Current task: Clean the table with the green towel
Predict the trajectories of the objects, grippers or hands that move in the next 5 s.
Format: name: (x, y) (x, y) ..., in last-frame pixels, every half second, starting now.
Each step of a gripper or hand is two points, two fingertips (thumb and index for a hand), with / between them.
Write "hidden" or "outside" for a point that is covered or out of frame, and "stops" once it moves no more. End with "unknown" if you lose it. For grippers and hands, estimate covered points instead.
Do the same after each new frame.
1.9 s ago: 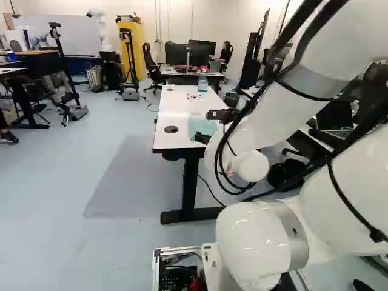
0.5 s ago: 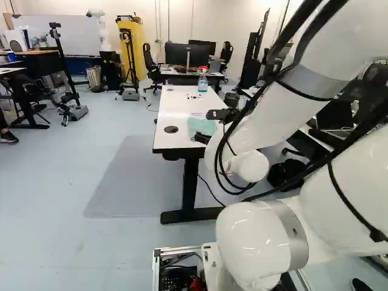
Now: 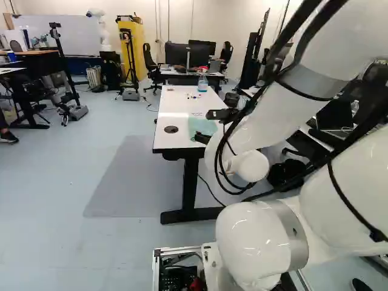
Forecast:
robot's right gripper: (199, 133)/(225, 133) (201, 123)/(226, 124) (200, 117)/(224, 117) (198, 117)/(222, 117) (196, 118)/(219, 118) (194, 119)/(217, 119) (192, 117)/(213, 117) (191, 119)/(213, 119) (191, 124)/(212, 124) (191, 125)/(211, 125) (198, 126)/(203, 126)

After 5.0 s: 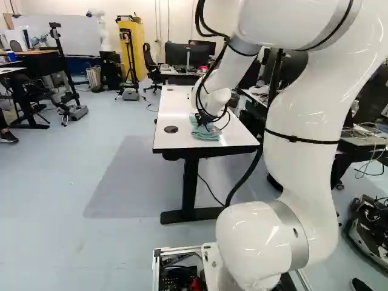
green towel: (205, 129) (205, 127) (203, 121) (199, 117) (194, 113) (192, 112) (191, 113) (191, 115) stops
robot's right gripper: (198, 126)/(203, 126) (200, 123)/(202, 123) (201, 114)/(202, 114) (197, 109)/(198, 109) (191, 106)/(192, 106) (188, 105)/(190, 105) (189, 108)/(190, 108) (189, 112)/(190, 112) (189, 113)/(191, 113) stops

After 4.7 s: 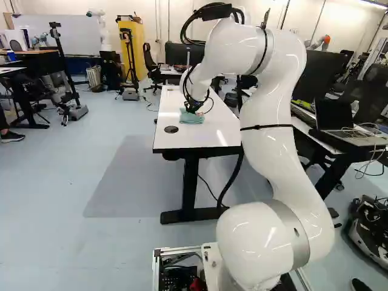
green towel: (192, 116) (193, 116) (197, 116) (200, 114) (199, 113) (195, 114) (194, 116) (198, 118) (202, 118) (205, 117) (205, 115)
human hand on the left: outside outside outside outside outside outside outside outside (158, 40)/(156, 41) outside (164, 48)/(163, 51)
robot's right gripper: (189, 115)/(190, 115) (190, 115)/(192, 115) (197, 114)/(198, 114) (200, 112)/(202, 112) (195, 111)/(196, 111) (189, 112)/(190, 112) (188, 115)/(189, 115) (193, 117)/(195, 117) (201, 117)/(202, 117) (206, 115)/(208, 115) (202, 113)/(203, 113)

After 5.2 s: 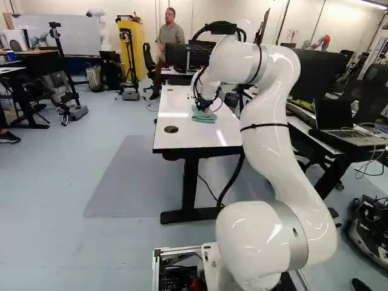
green towel: (204, 115) (198, 113) (193, 114) (192, 116) (196, 118) (198, 118) (201, 119) (203, 121) (205, 122) (205, 124) (206, 127)
human hand on the left: (164, 48)/(163, 51) (150, 50)/(151, 53) (143, 49)/(142, 52) (135, 49)/(133, 52) (122, 51)/(121, 54) (113, 56)/(113, 61) (100, 60)/(99, 66) (72, 66)/(69, 75) (43, 73)/(38, 84) outside outside
human hand on the right: outside (153, 50)/(152, 53) (144, 50)/(143, 53) (136, 49)/(134, 52) (124, 51)/(123, 55) (115, 55)/(113, 59) (101, 59)/(99, 65) (71, 68)/(69, 75) (38, 78)/(36, 85) outside outside
robot's right gripper: (199, 112)/(201, 112) (192, 111)/(194, 111) (186, 111)/(187, 111) (186, 114)/(187, 114) (191, 117)/(192, 117) (194, 113)/(195, 113) (198, 113)/(199, 113) (203, 117)/(204, 117) (203, 116)/(204, 116) (202, 116)/(204, 116) (204, 120)/(205, 120)

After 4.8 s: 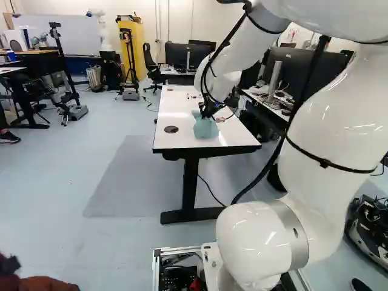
green towel: (206, 126) (208, 129) (210, 133) stops
robot's right gripper: (203, 119)/(204, 119) (206, 123)/(208, 123) (208, 124)/(211, 124) (199, 123)/(221, 123) (199, 119)/(224, 120) (200, 121)/(226, 121) (200, 122)/(225, 122) (199, 124)/(225, 124) (199, 126)/(224, 126) (199, 129)/(224, 129) (199, 131)/(224, 131)

